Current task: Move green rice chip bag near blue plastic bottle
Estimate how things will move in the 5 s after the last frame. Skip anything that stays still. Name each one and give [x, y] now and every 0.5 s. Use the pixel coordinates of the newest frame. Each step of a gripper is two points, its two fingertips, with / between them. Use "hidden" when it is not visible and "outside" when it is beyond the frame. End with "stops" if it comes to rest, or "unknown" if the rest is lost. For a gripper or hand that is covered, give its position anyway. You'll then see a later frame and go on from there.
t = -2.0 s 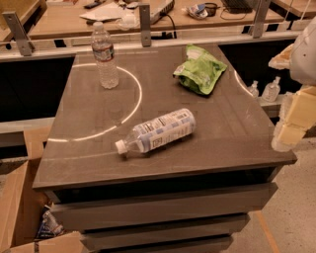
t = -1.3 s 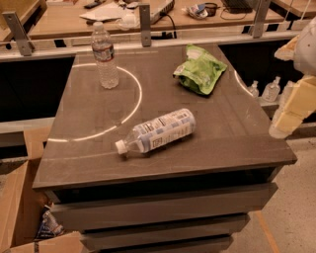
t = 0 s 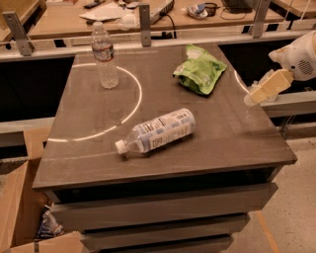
green rice chip bag: [200, 70] [200, 70] [200, 70] [200, 70] [200, 70] [200, 70] [200, 70] [192, 70] [184, 70] [180, 69] [180, 71]
robot gripper: [247, 102]/[271, 55] [240, 101]/[264, 56] [223, 97]/[250, 57] [211, 100]/[238, 61] [198, 100]/[225, 61] [193, 96]/[218, 58] [187, 92]/[210, 54] [181, 86]/[197, 58] [176, 81]/[184, 62] [177, 76]/[181, 64] [184, 73]/[183, 69]

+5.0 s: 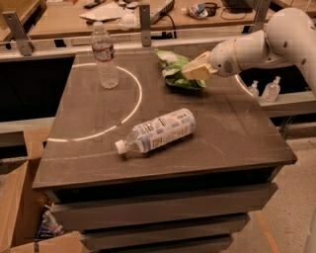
green rice chip bag: [180, 71] [184, 76] [187, 82] [187, 85] [187, 87] [186, 89] [185, 89] [185, 84] stops
robot gripper: [184, 73]/[183, 69] [188, 78]/[187, 74] [193, 86]/[191, 82] [193, 89]/[191, 84] [192, 90]/[191, 86] [191, 92]/[190, 88] [190, 94]/[189, 89] [191, 105]/[195, 78] [199, 99]/[209, 65] [207, 87]/[225, 54] [213, 78]/[239, 47]

